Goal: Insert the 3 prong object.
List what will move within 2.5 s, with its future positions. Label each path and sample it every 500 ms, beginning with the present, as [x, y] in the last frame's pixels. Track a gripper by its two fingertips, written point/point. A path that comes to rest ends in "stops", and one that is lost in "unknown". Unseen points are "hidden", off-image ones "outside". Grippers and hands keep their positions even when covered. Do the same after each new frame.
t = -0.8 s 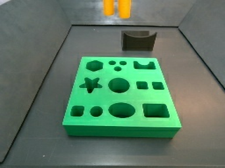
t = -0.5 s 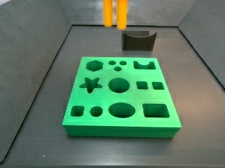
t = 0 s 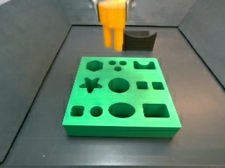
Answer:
orange three-prong object: [113, 22] [114, 31] [115, 41] [116, 45] [117, 46] [117, 47]
robot gripper: [98, 21]/[127, 21] [100, 31]/[127, 32] [101, 40]/[128, 43] [103, 43]/[127, 48] [105, 43]/[128, 50] [105, 45]/[128, 52]

